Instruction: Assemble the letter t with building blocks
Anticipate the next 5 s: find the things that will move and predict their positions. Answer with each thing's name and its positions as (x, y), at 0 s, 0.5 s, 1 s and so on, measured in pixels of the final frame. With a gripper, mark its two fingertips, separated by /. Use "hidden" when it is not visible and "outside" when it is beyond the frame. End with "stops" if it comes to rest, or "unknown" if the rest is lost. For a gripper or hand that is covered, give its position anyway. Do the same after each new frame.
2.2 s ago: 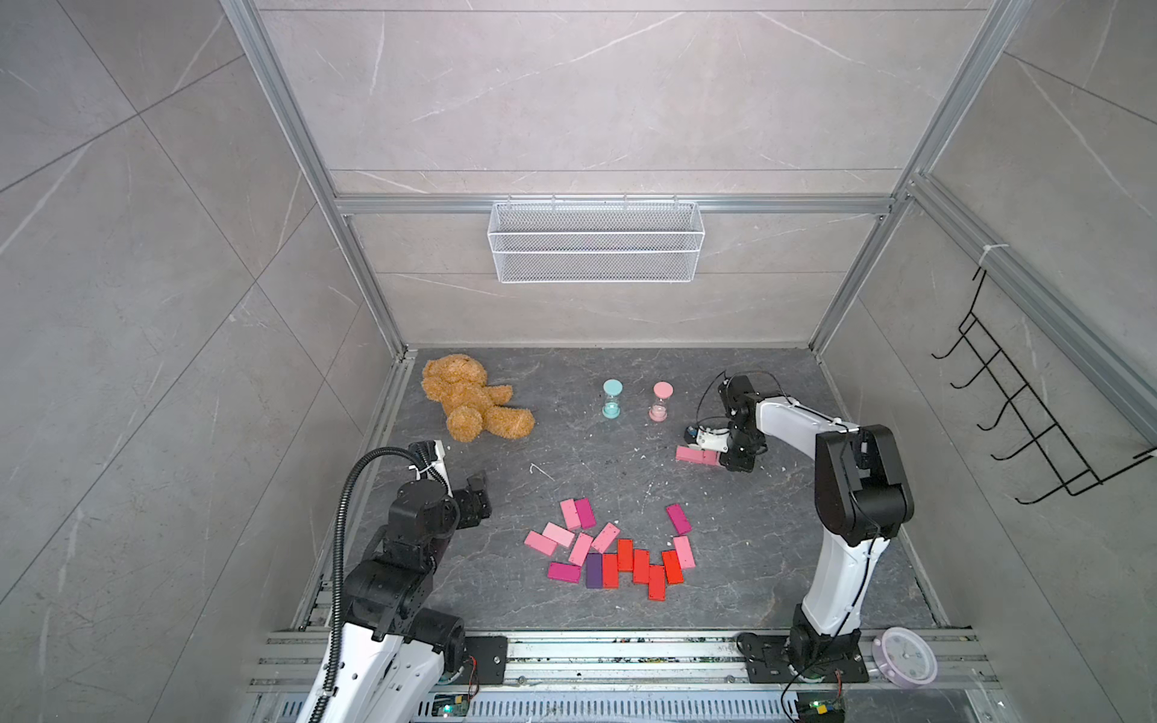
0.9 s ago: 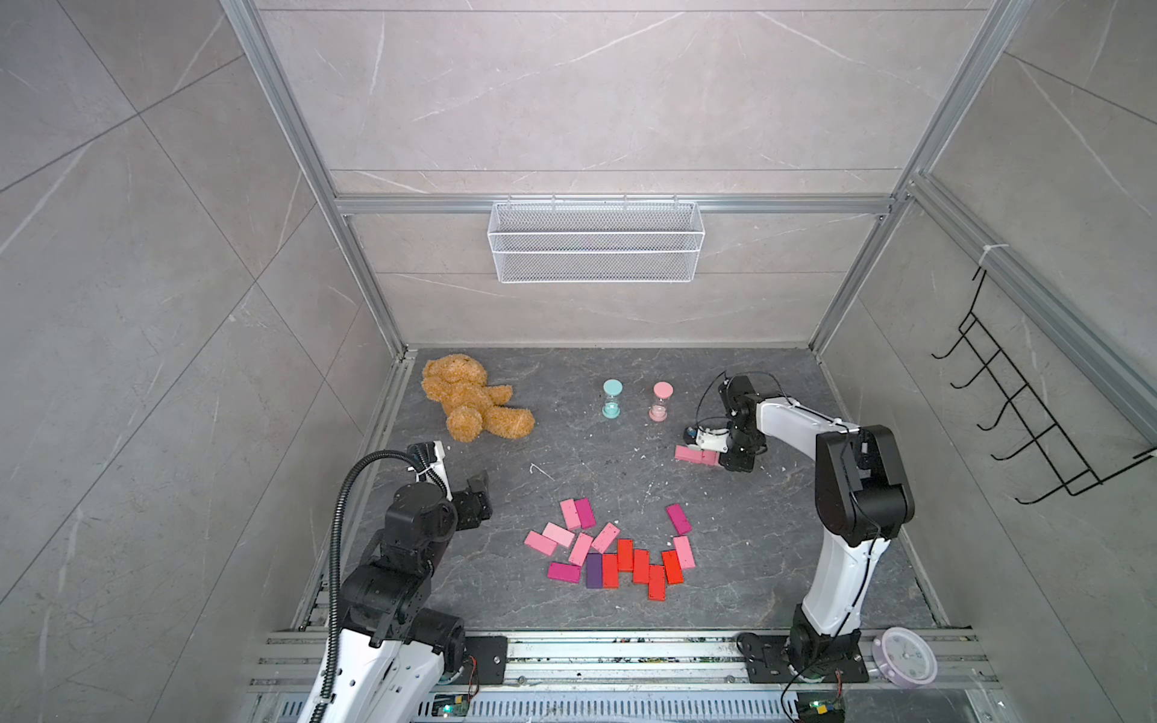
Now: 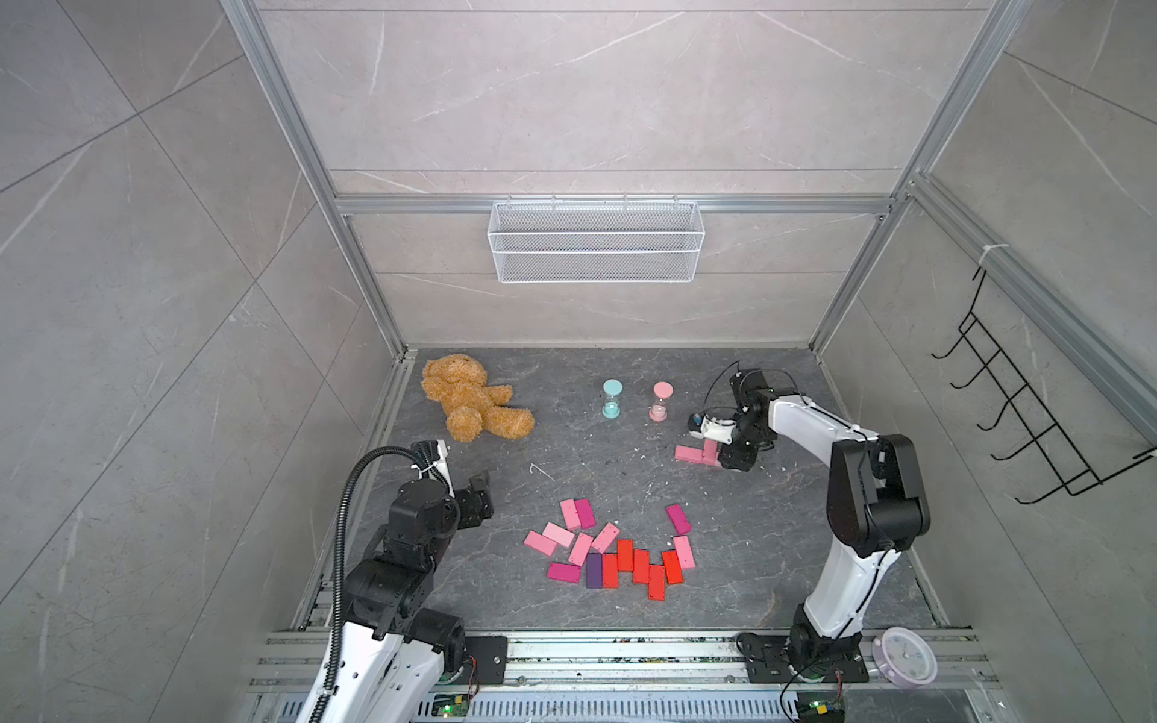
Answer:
magenta block: (678, 519) (678, 519) (678, 519) (678, 519) hidden hidden hidden hidden (707, 484) stops
robot's right gripper: (725, 467)/(731, 444) (718, 439)/(737, 417) (681, 481)/(707, 471) (667, 529)/(692, 521) (667, 526)/(683, 523) (677, 515)/(689, 514) (689, 498)/(703, 498) (701, 487)/(714, 488) stops

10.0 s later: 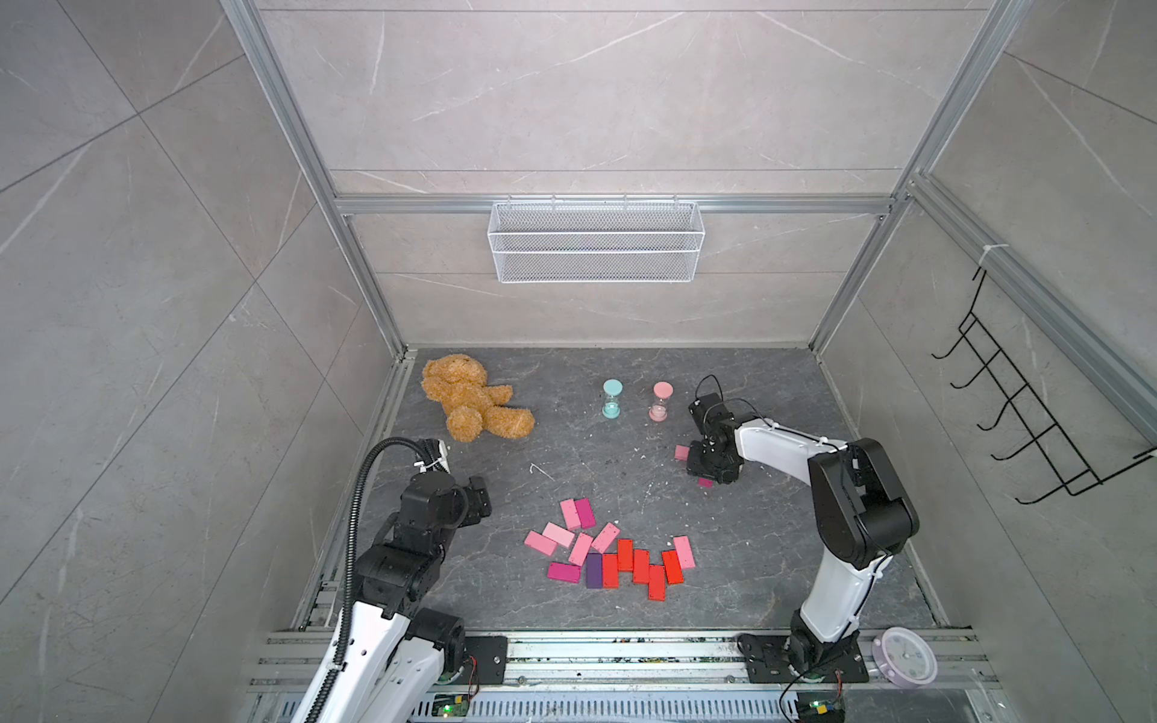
light pink block: (683, 551) (683, 551) (683, 551) (683, 551) (683, 551) (691, 551) (689, 535) (695, 508) (701, 495) stops
robot's right gripper: (694, 470)/(714, 476) (689, 465)/(722, 472) (679, 501)/(712, 500) (683, 549)/(711, 546) (678, 556)/(700, 554) (682, 555)/(699, 554) (681, 537)/(696, 537) (685, 502)/(700, 505) (693, 495)/(707, 498) stops

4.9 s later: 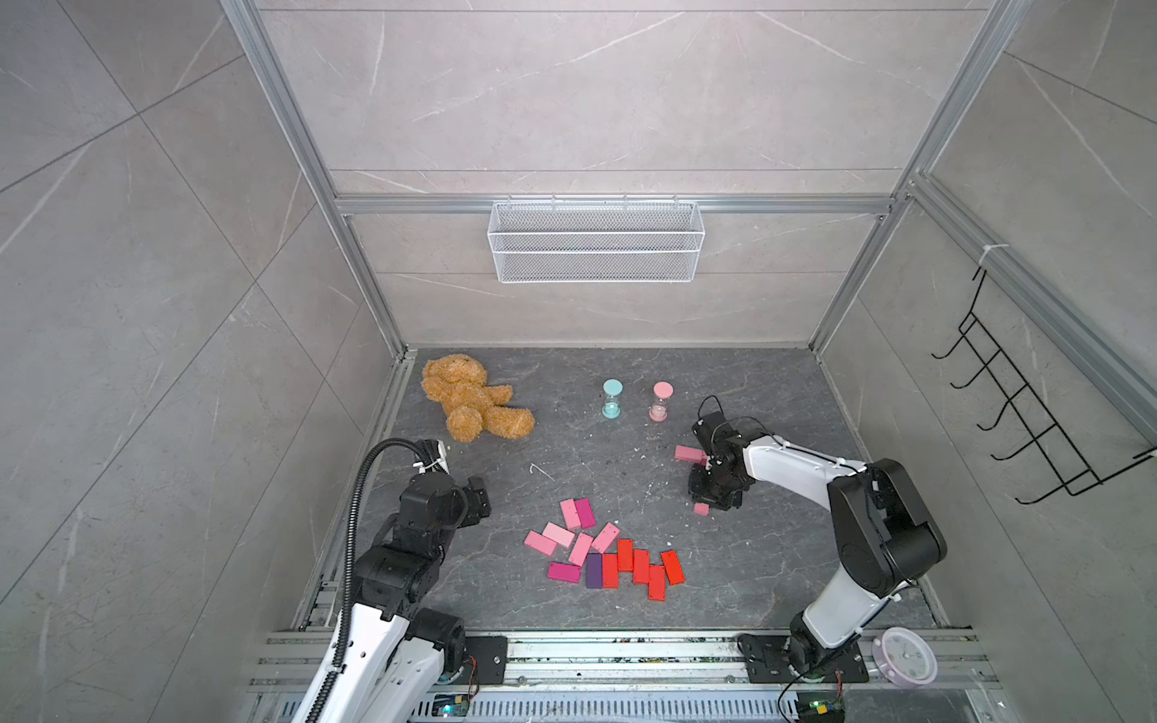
red block: (673, 568) (673, 568) (673, 568) (673, 568) (673, 568) (673, 568) (673, 568) (673, 568) hidden hidden (680, 504)
robot's right gripper: (695, 500)/(708, 504) (696, 498)/(709, 502) (695, 498)/(709, 502) (694, 498)/(710, 503) (693, 497)/(711, 502) (691, 500)/(723, 508) (673, 539)/(700, 534) (671, 580)/(695, 572) (669, 576)/(689, 568) (670, 568)/(682, 561) (652, 519)/(661, 508)

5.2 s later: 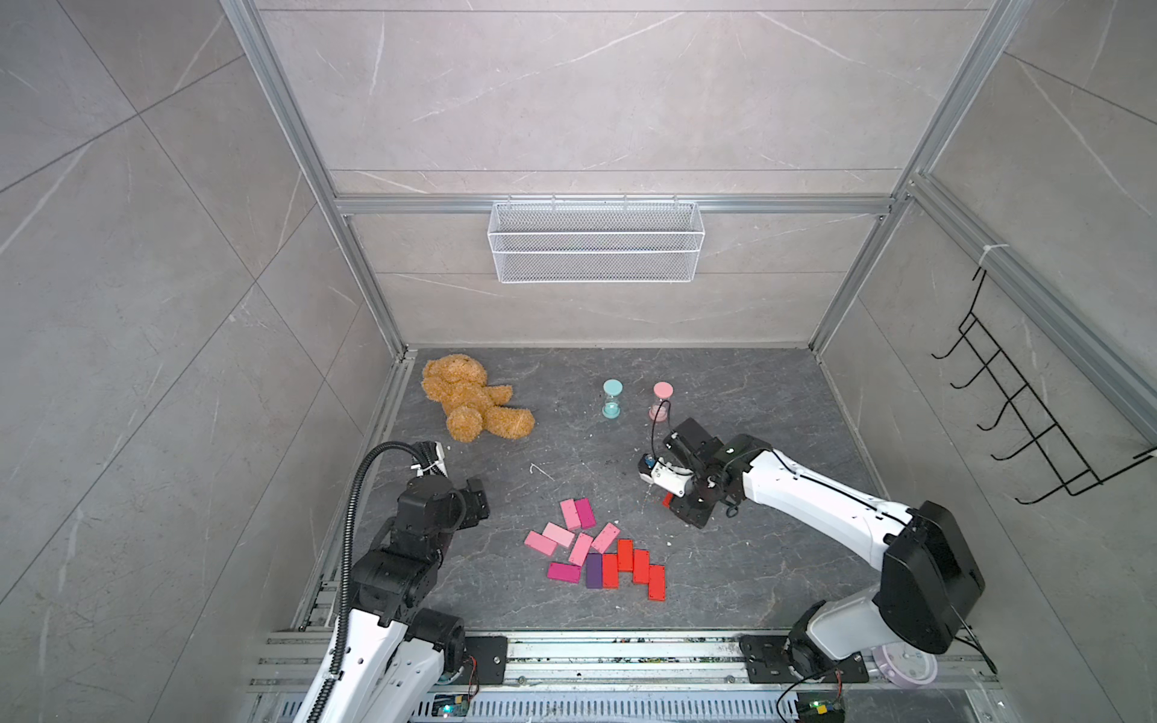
red block: (680, 504) (727, 499) (730, 506) stops
robot's right gripper: (678, 515)/(685, 502) (729, 511)/(733, 499) (733, 516)/(736, 503) (733, 523)/(735, 511) (730, 523)/(732, 511) (730, 523)/(732, 510) stops

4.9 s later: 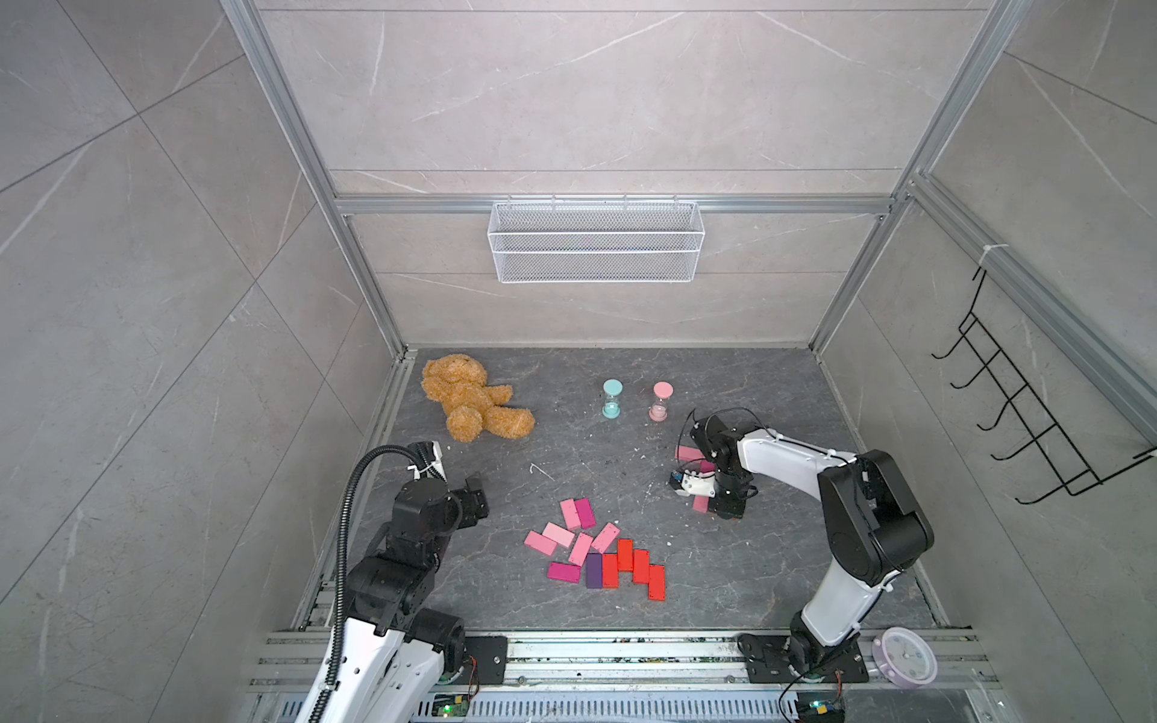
robot's right gripper: (725, 517)/(727, 504) (725, 518)/(727, 505) (725, 520)/(727, 507) (723, 520)/(725, 507) (722, 525)/(726, 501) (717, 512)/(725, 487) (709, 455)/(743, 426) (698, 439)/(726, 428) (668, 533)/(696, 525) (649, 583)/(679, 573) (647, 595)/(675, 588)

